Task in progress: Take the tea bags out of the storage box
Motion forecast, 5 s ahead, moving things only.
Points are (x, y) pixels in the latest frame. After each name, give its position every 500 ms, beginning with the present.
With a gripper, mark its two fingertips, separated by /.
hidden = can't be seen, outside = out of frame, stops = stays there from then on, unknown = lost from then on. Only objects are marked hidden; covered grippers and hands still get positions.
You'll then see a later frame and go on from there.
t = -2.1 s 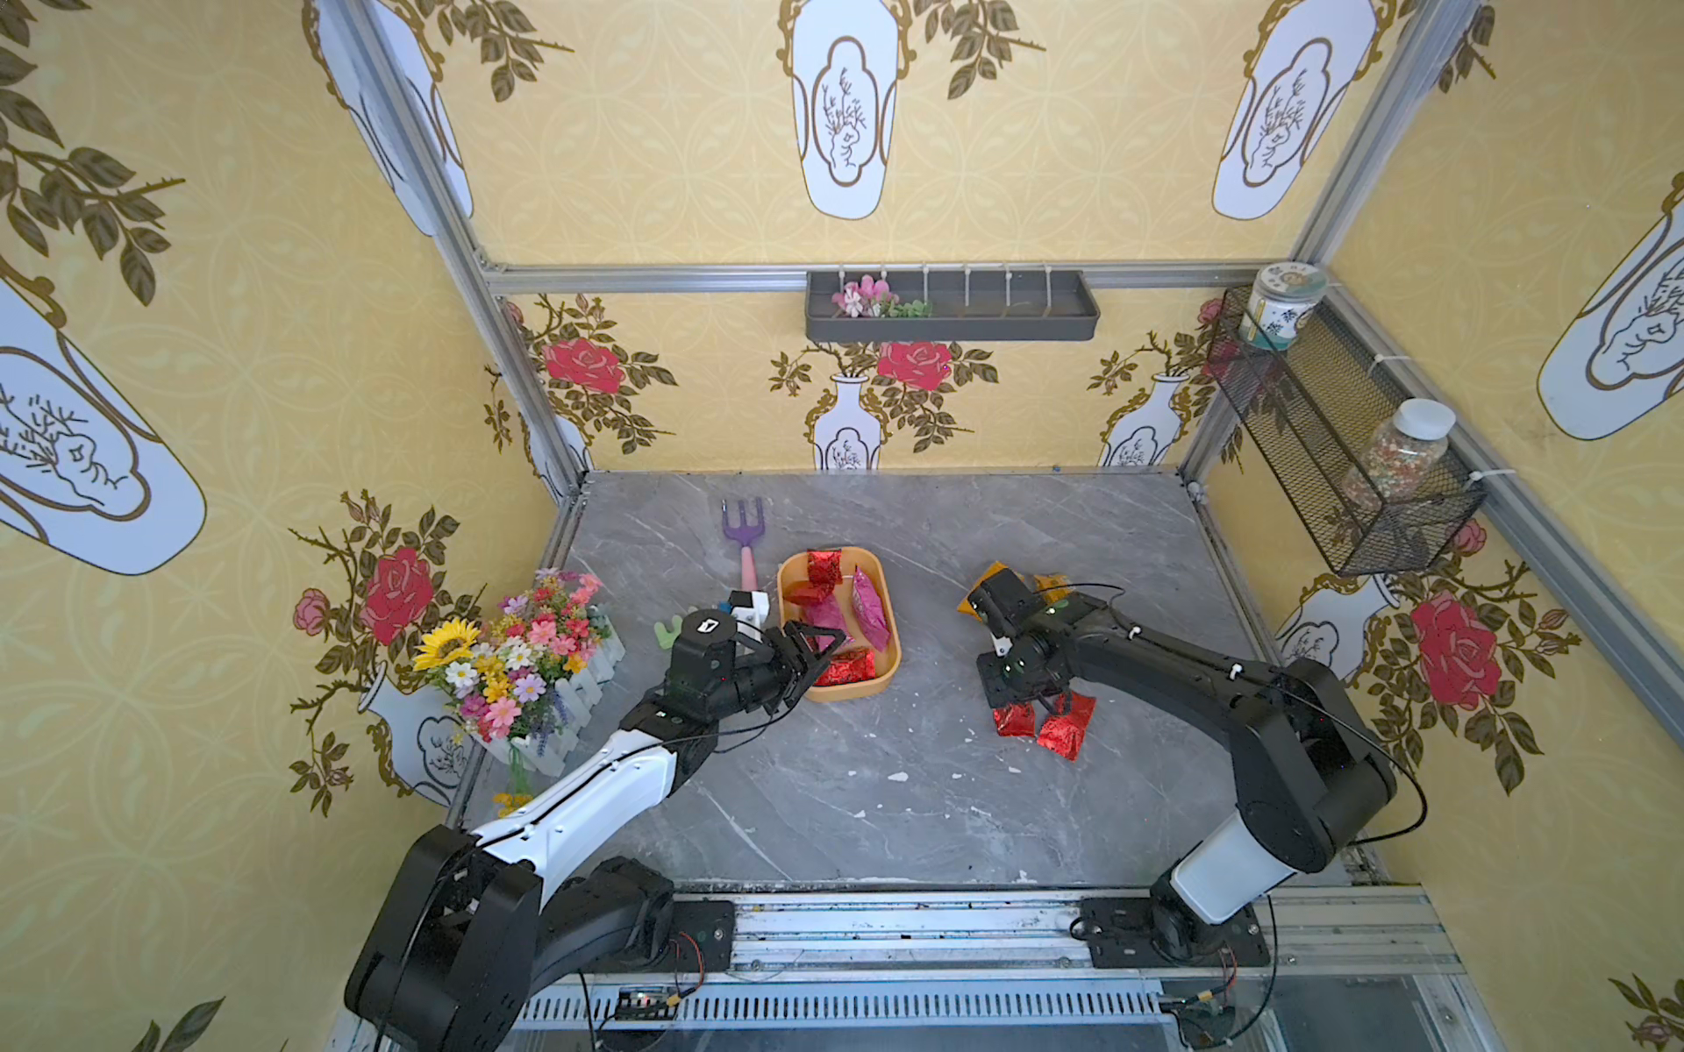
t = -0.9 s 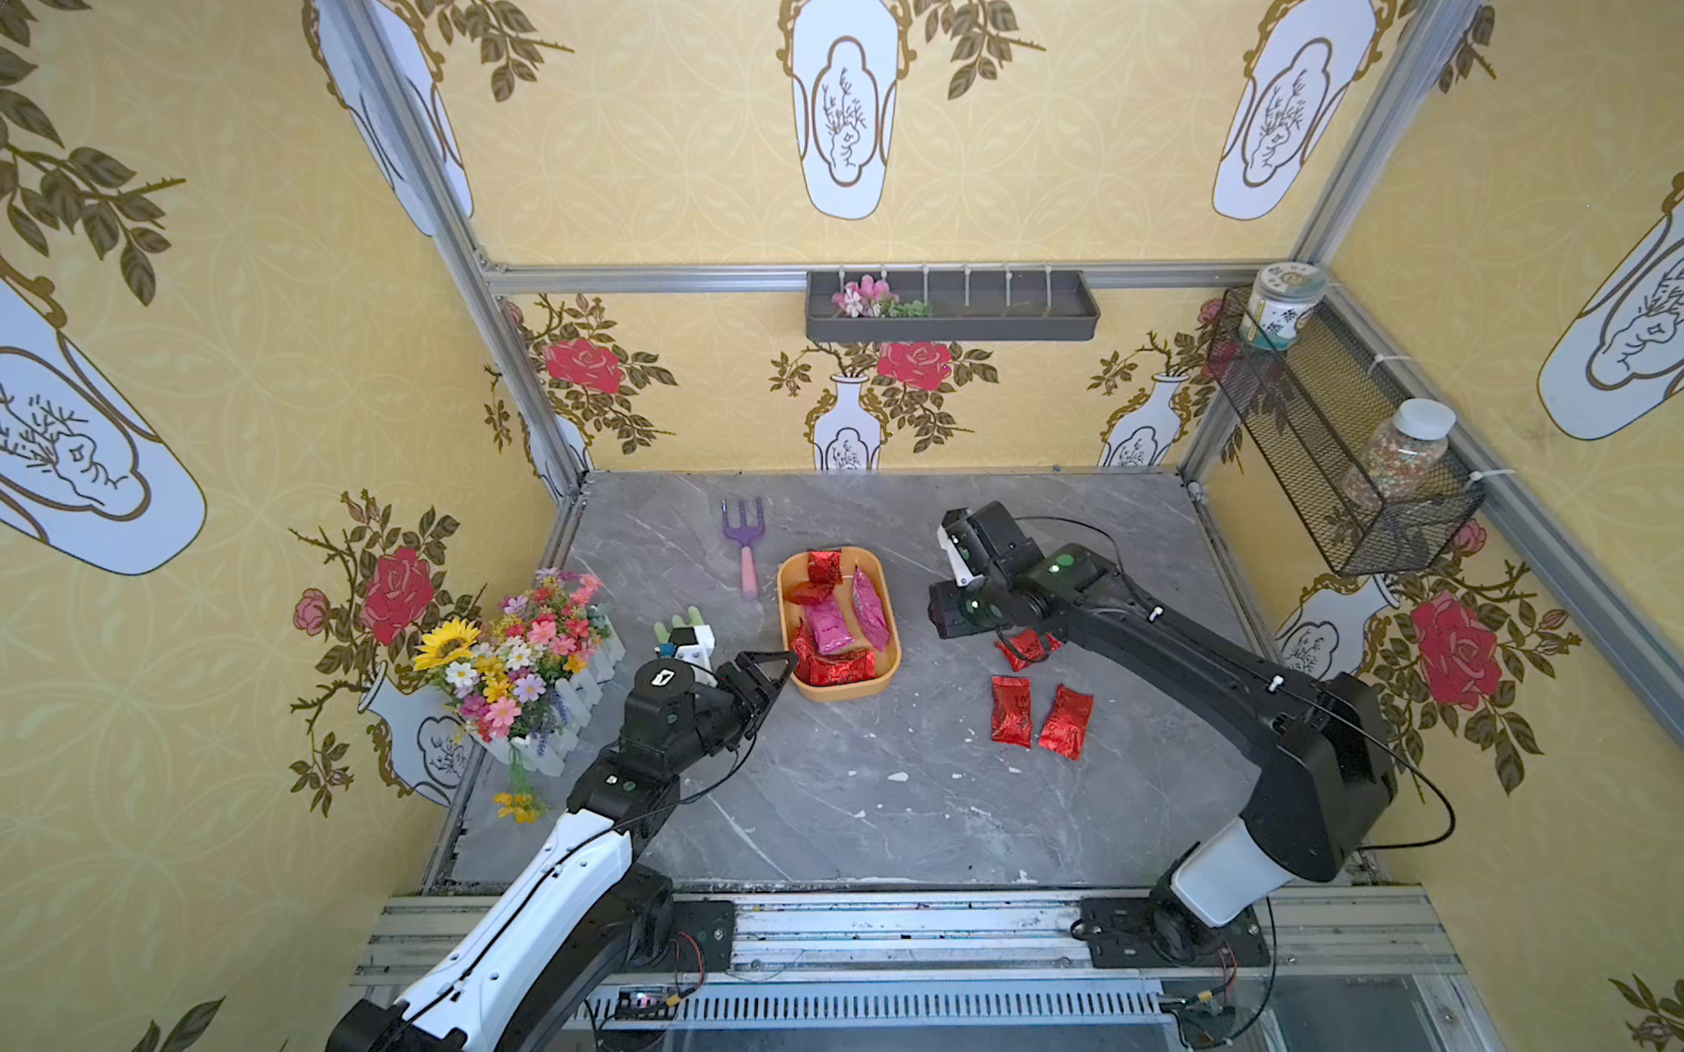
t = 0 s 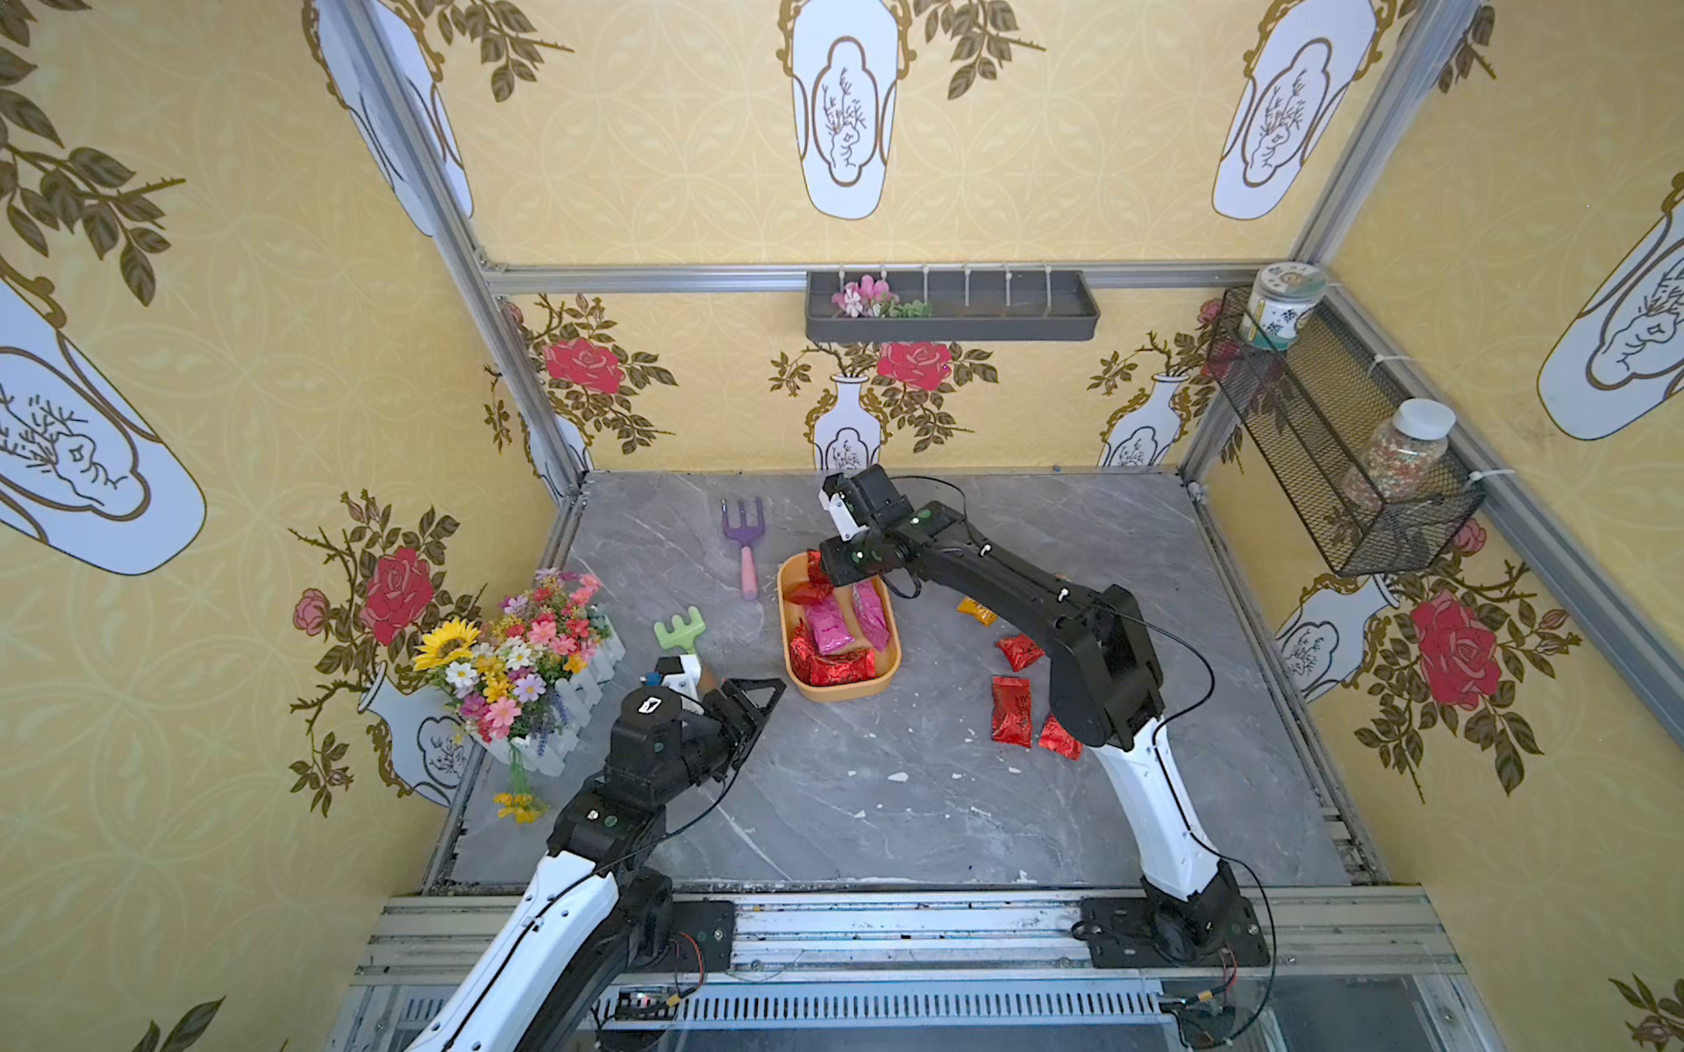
red tea bag: (824, 568) (824, 568) (824, 569) (823, 570) (821, 568) (865, 580) (934, 604) (988, 637) (978, 701) (953, 740) (956, 743)
robot's left gripper: (767, 712)/(782, 684) (767, 706)/(783, 678) (767, 709)/(785, 681) (768, 709)/(785, 681) (769, 709)/(786, 680) (774, 687)/(790, 659) (816, 668)/(834, 643) (870, 671)/(890, 649) (869, 667)/(888, 645) (850, 670)/(869, 648) (811, 658)/(829, 634)
robot's right gripper: (823, 565)/(848, 556) (816, 553)/(841, 542) (811, 559)/(836, 547) (813, 562)/(831, 553) (827, 558)/(829, 556) (854, 542)/(856, 541) (942, 567)/(944, 566) (1015, 626)/(1017, 626) (1003, 694)/(1004, 695) (970, 730)/(971, 731) (970, 709)/(992, 713)

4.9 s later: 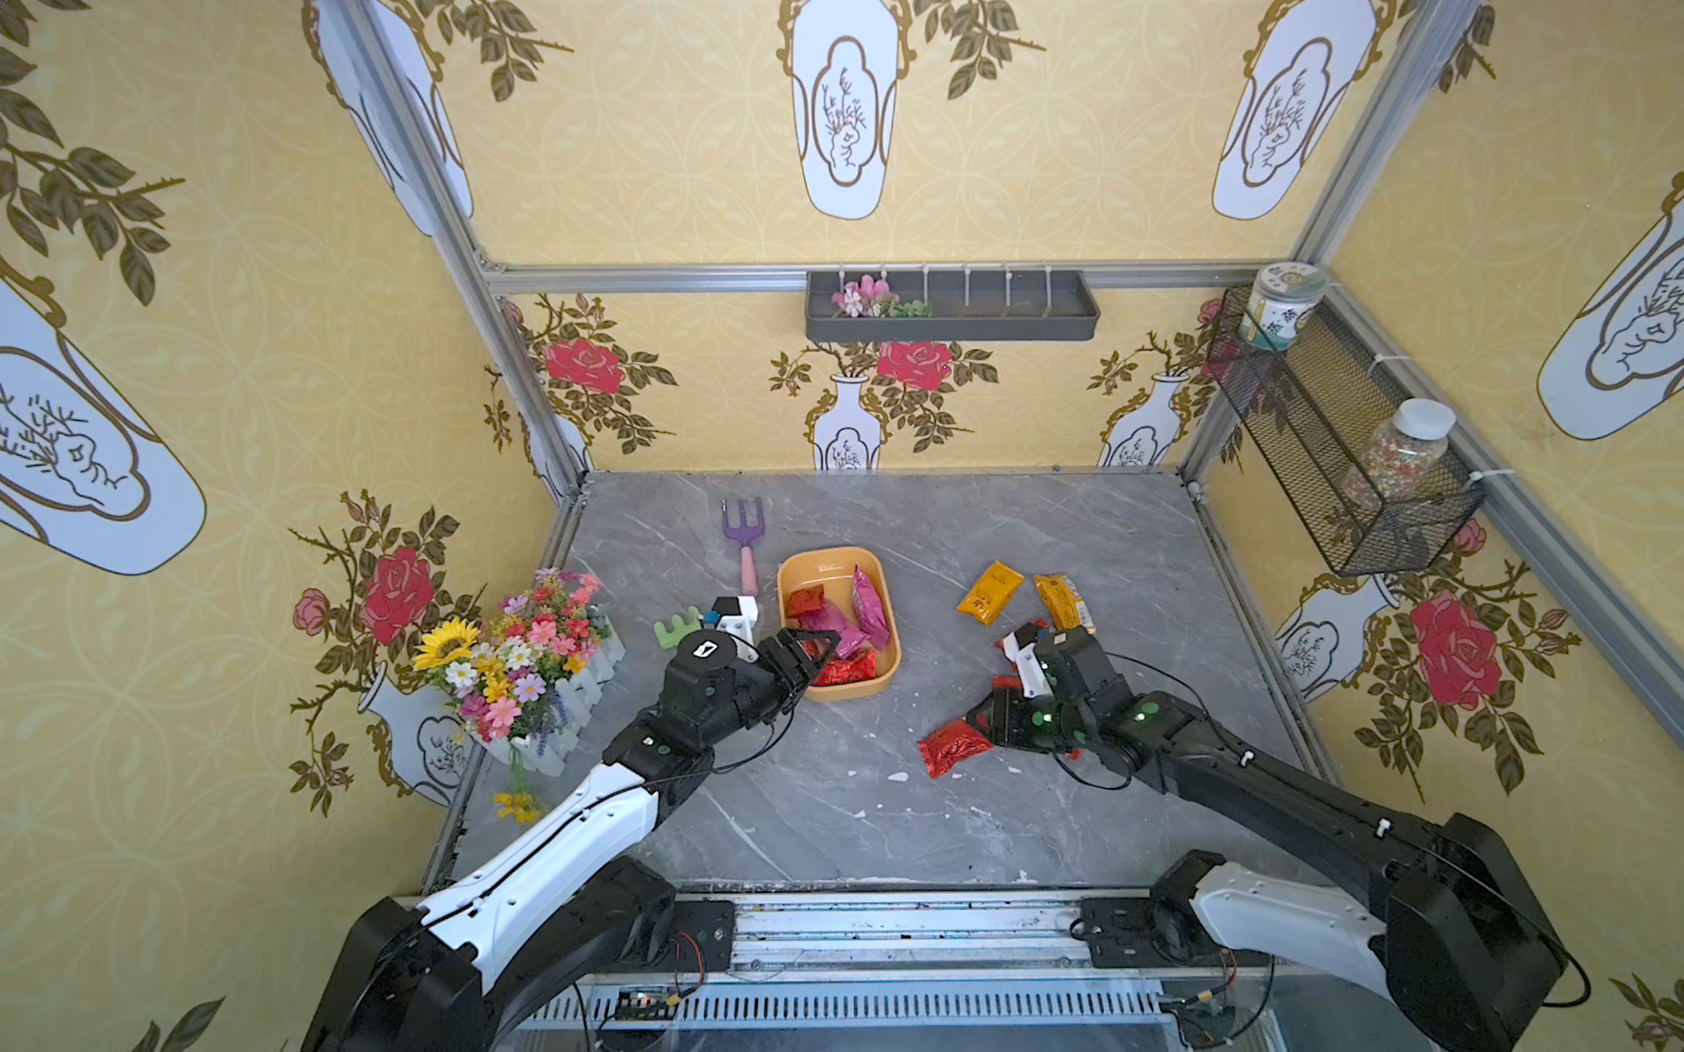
red tea bag: (805, 602) (805, 602) (805, 602) (805, 602) (805, 602) (802, 600) (801, 600) (801, 597) (804, 592) (835, 592) (911, 600)
robot's left gripper: (820, 660)/(837, 636) (785, 661)/(804, 636) (767, 688)/(787, 661) (758, 700)/(778, 671) (758, 701)/(778, 673) (758, 703)/(778, 675) (759, 704)/(778, 676) (757, 705)/(777, 677) (757, 706)/(777, 678) (759, 695)/(779, 667) (778, 675)/(797, 648)
robot's right gripper: (967, 719)/(988, 723) (956, 668)/(978, 669) (851, 634)/(874, 634) (802, 615)/(829, 619) (806, 598)/(828, 608) (800, 596)/(816, 607) (806, 600)/(822, 611) (799, 605)/(815, 616) (803, 609)/(807, 612) (821, 610)/(822, 611) (922, 608)/(923, 609)

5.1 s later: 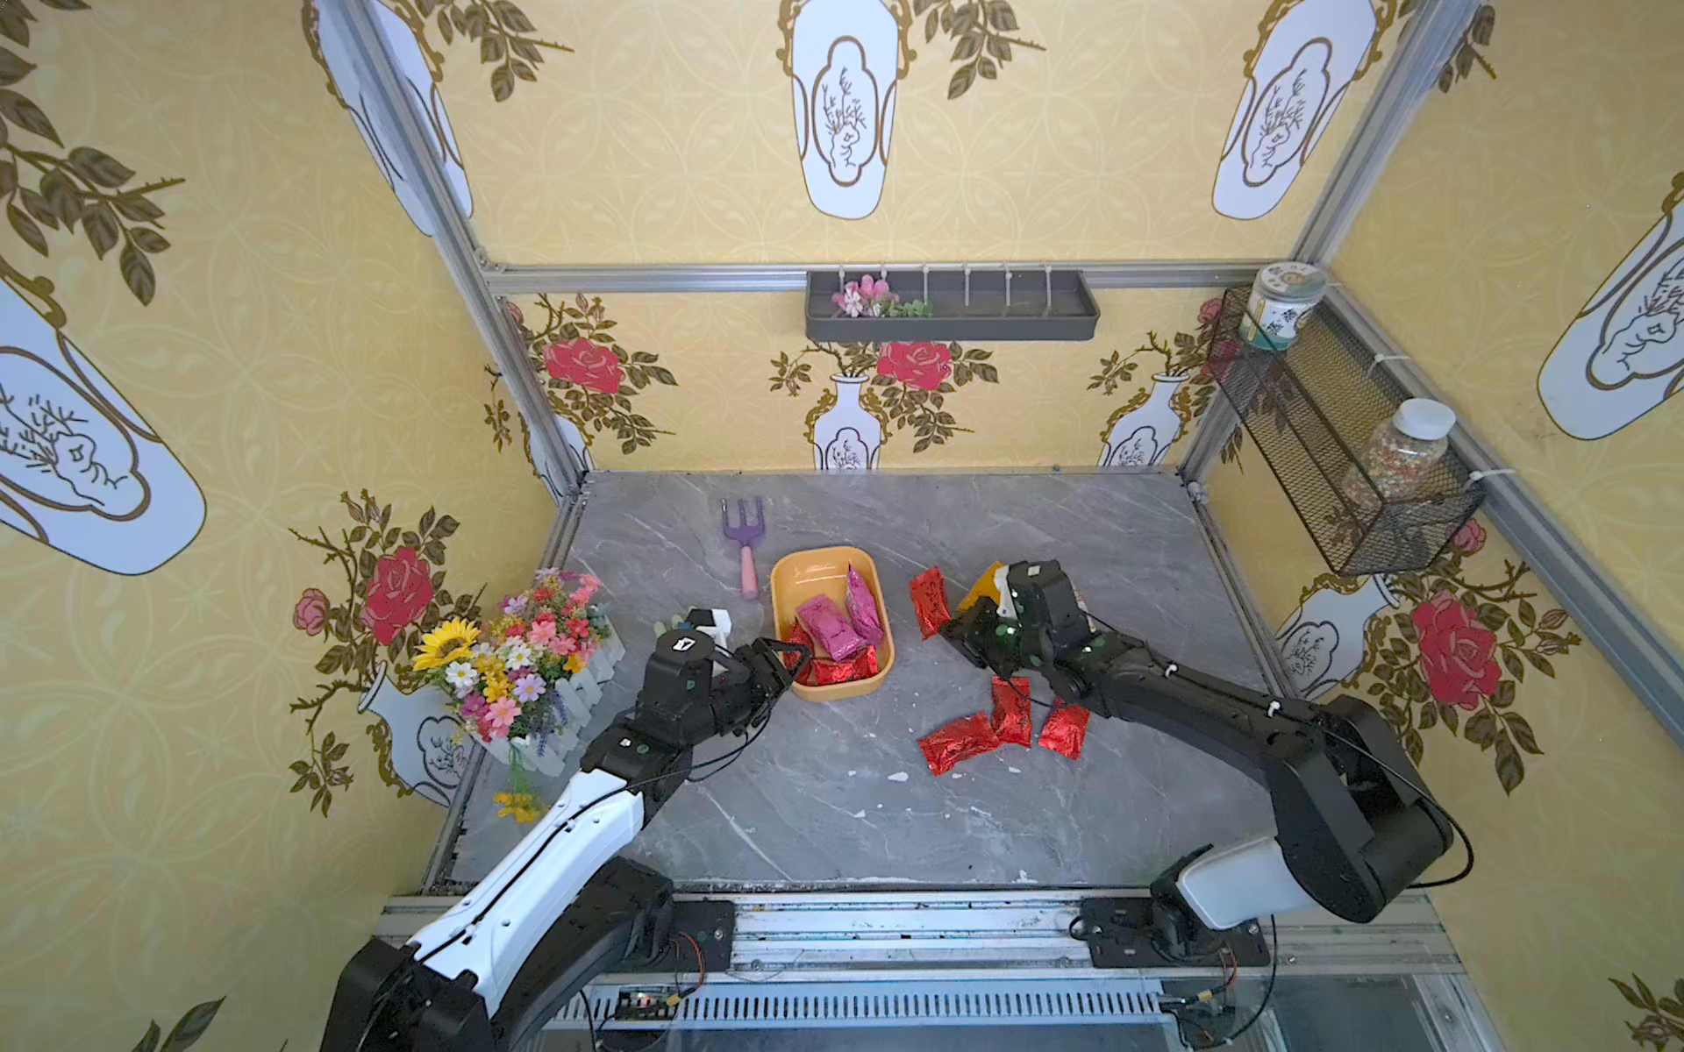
red tea bag: (931, 602) (951, 653) stops
pink tea bag: (829, 626) (829, 626) (829, 626) (829, 626) (829, 626) (829, 626) (829, 626) (829, 625) (833, 610) (894, 573) (1038, 580)
robot's left gripper: (789, 676)/(809, 650) (812, 676)/(833, 652) (808, 673)/(829, 649) (786, 661)/(808, 635) (753, 676)/(772, 647) (748, 697)/(767, 667) (750, 699)/(769, 670) (751, 700)/(769, 670) (753, 689)/(770, 660) (800, 673)/(820, 647) (865, 655)/(888, 633)
robot's right gripper: (942, 629)/(943, 631) (963, 680)/(964, 681) (967, 666)/(983, 682) (933, 645)/(962, 653) (839, 627)/(873, 619) (815, 640)/(851, 624) (818, 646)/(854, 626) (824, 648)/(854, 632) (821, 630)/(847, 617) (877, 601)/(905, 593) (1056, 630)/(1085, 636)

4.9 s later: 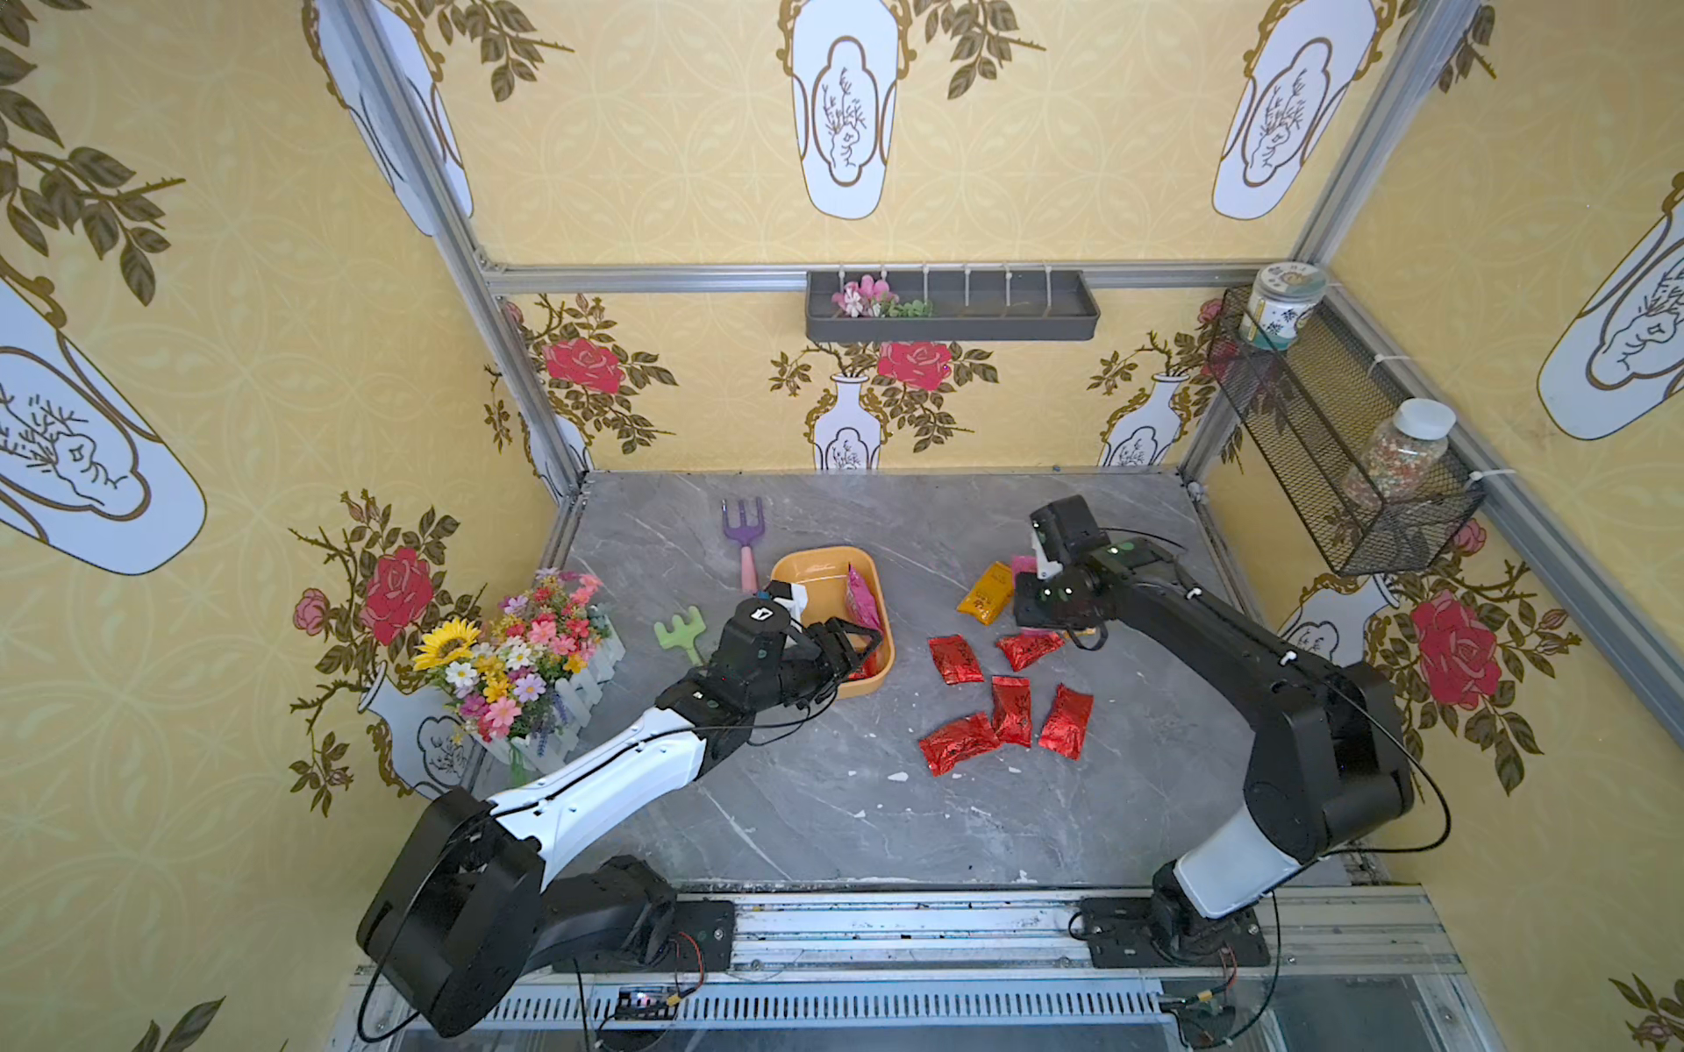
pink tea bag: (1029, 571) (1062, 607) (1095, 644) (1121, 673) (1121, 673) hidden (1124, 665) stops
robot's left gripper: (856, 658)/(879, 636) (869, 654)/(891, 633) (854, 653)/(876, 632) (825, 633)/(852, 612) (765, 649)/(788, 622) (749, 672)/(769, 644) (747, 684)/(766, 656) stops
robot's right gripper: (1015, 612)/(1045, 614) (1103, 663)/(1130, 675) (1101, 671)/(1138, 688) (1084, 622)/(1130, 637) (902, 591)/(941, 583) (827, 593)/(861, 578) (836, 594)/(868, 578) (831, 600)/(863, 584) (820, 612)/(850, 596) (824, 612)/(857, 593) (834, 612)/(864, 596)

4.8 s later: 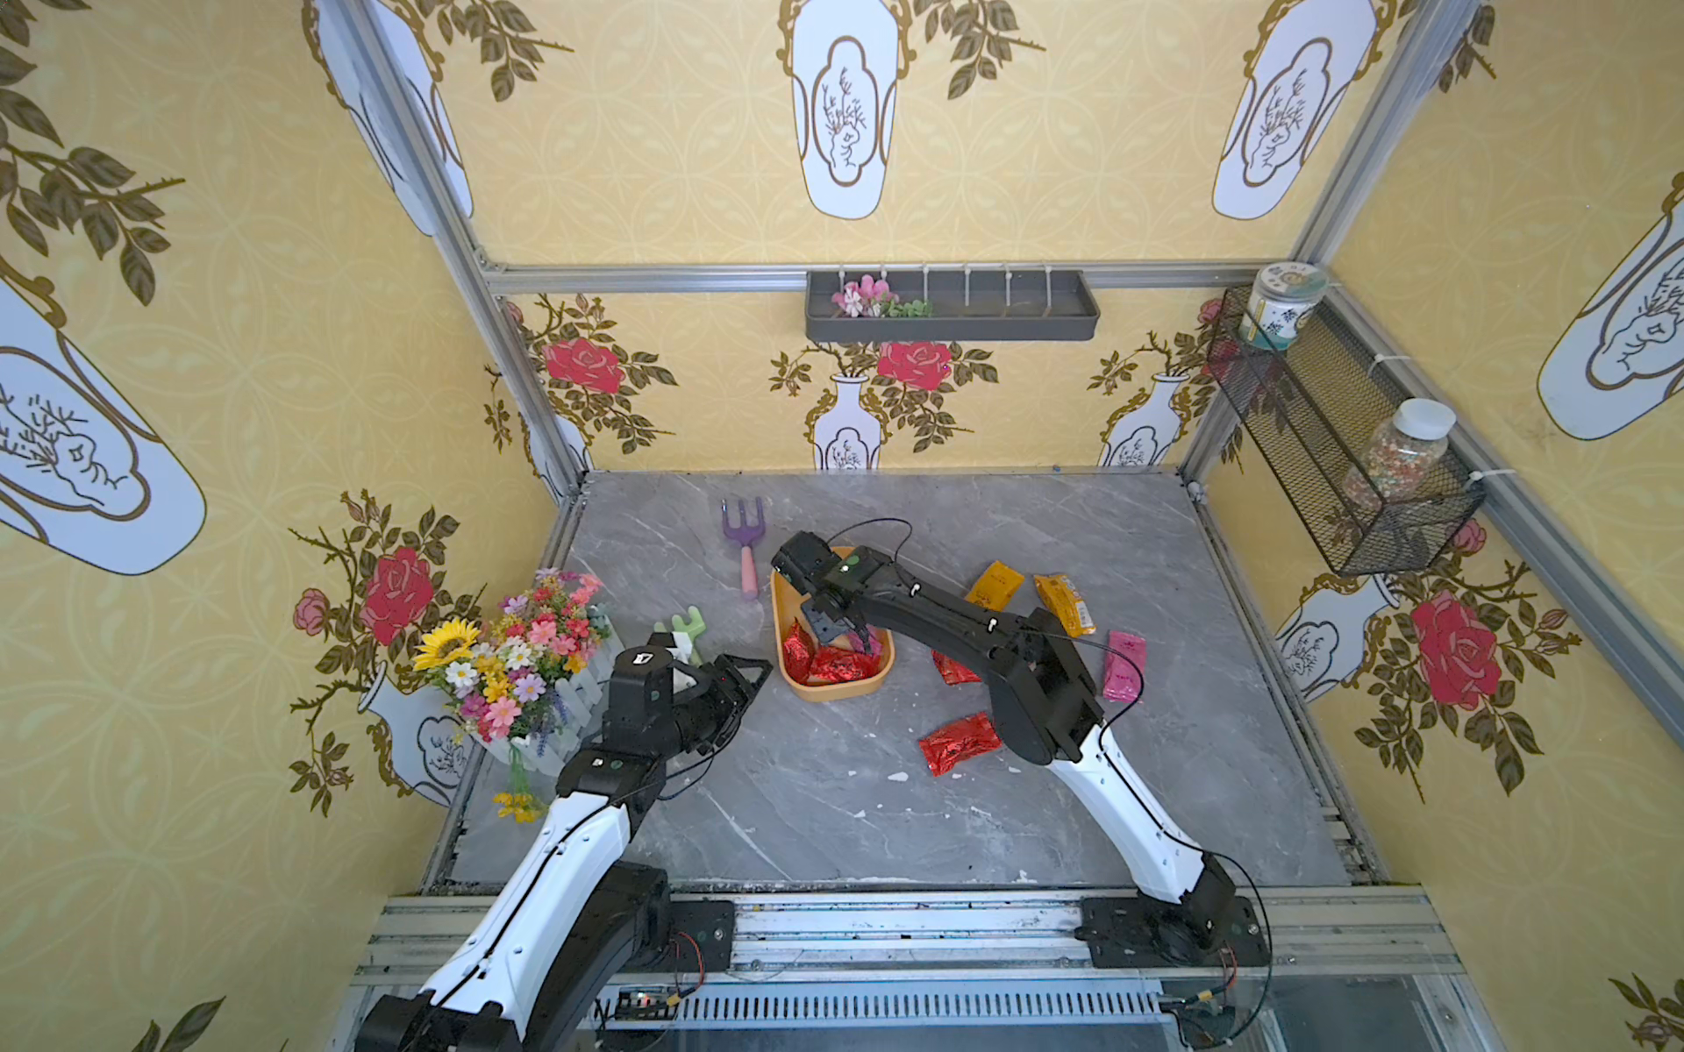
pink tea bag: (860, 626) (856, 626) (858, 629) (889, 605) (914, 603) (928, 601) stops
robot's left gripper: (750, 695)/(769, 666) (749, 694)/(769, 665) (750, 693)/(769, 664) (759, 674)/(777, 646) (794, 671)/(813, 646) (791, 674)/(810, 648) (791, 668)/(811, 642) (778, 649)/(802, 625) (757, 679)/(783, 654) (744, 694)/(769, 667) (743, 698)/(769, 671)
robot's right gripper: (830, 617)/(864, 598) (836, 617)/(861, 604) (837, 610)/(858, 602) (869, 572)/(888, 573) (911, 561)/(929, 566) (914, 583)/(934, 588) (923, 560)/(955, 566) (853, 580)/(884, 573) (805, 617)/(833, 612) (783, 617)/(810, 614) (782, 619)/(806, 617)

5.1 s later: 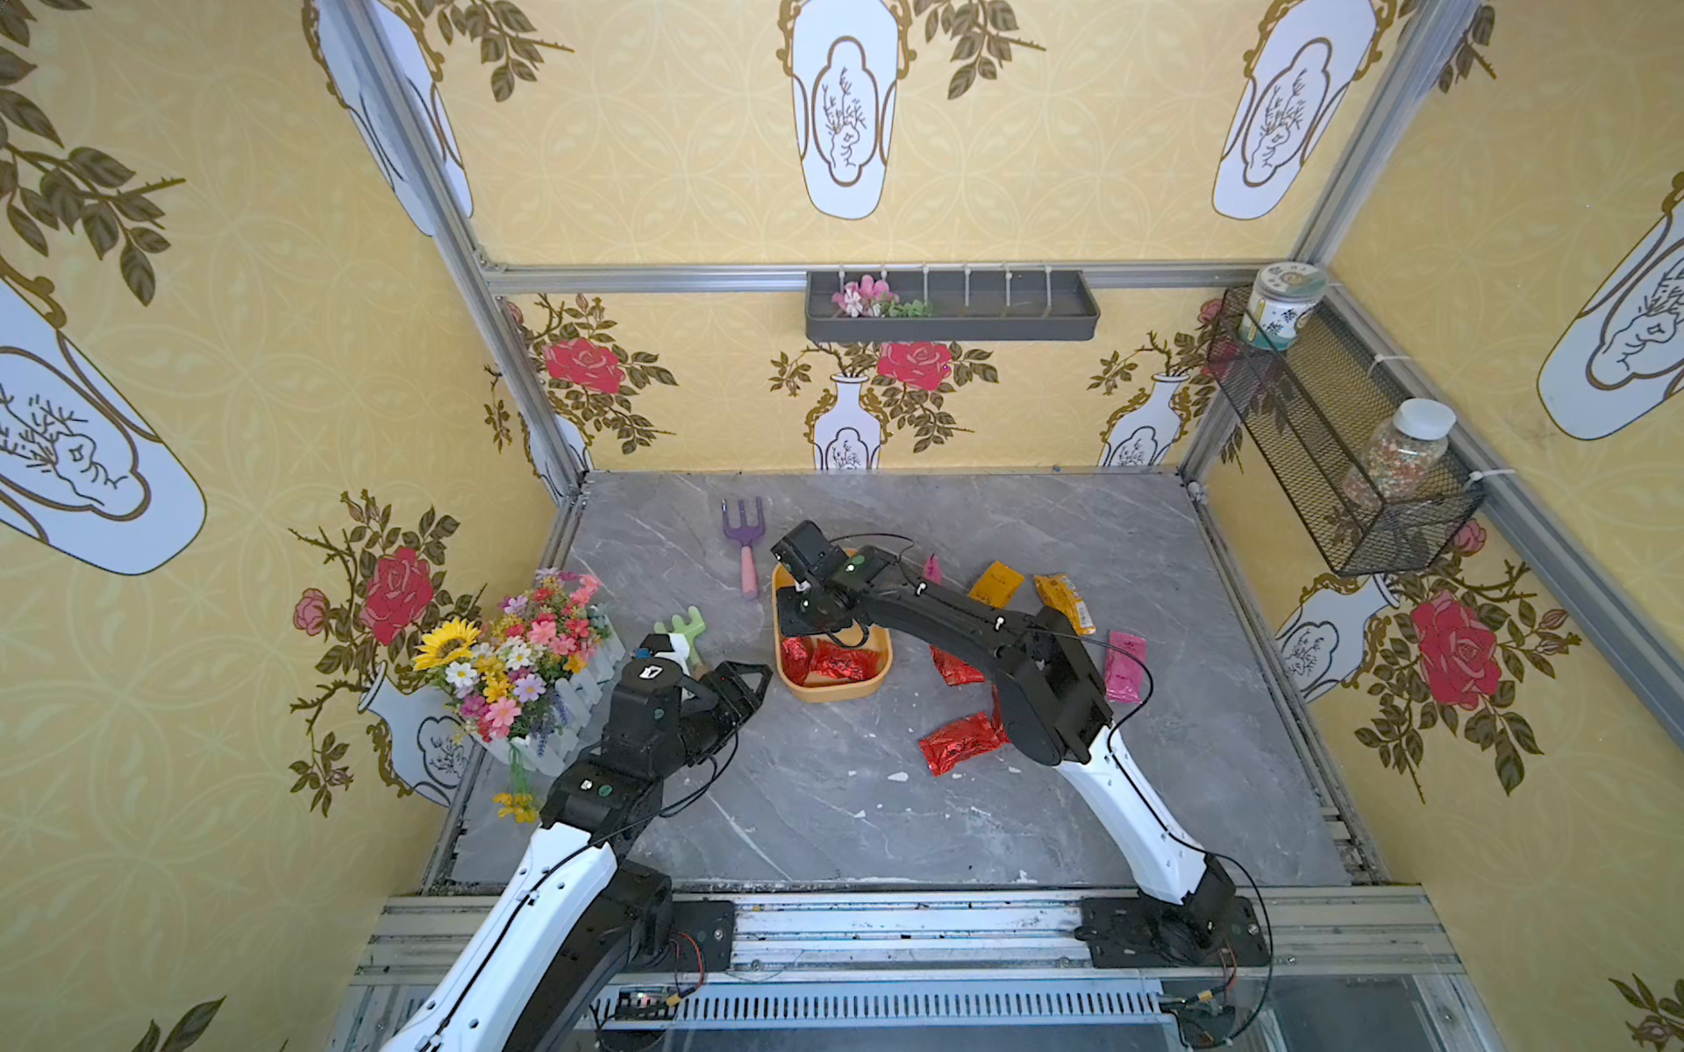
red tea bag: (797, 647) (808, 657) (805, 647) (888, 656) (1014, 679) (1098, 715) (1116, 734) stops
robot's left gripper: (743, 698)/(769, 671) (747, 698)/(772, 670) (750, 694)/(774, 666) (751, 669)/(775, 642) (778, 661)/(801, 636) (796, 651)/(819, 627) (799, 651)/(821, 628) (784, 636)/(812, 615) (784, 644)/(810, 625) (802, 628)/(817, 621) (803, 646)/(821, 639)
robot's right gripper: (784, 621)/(805, 619) (803, 631)/(812, 631) (808, 605)/(810, 605) (852, 598)/(854, 598) (1059, 618)/(1061, 618) (1124, 680)/(1126, 680) (1136, 697)/(1138, 698) (1119, 663)/(1135, 667) (948, 604)/(977, 598) (880, 630)/(902, 626) (898, 641)/(920, 636)

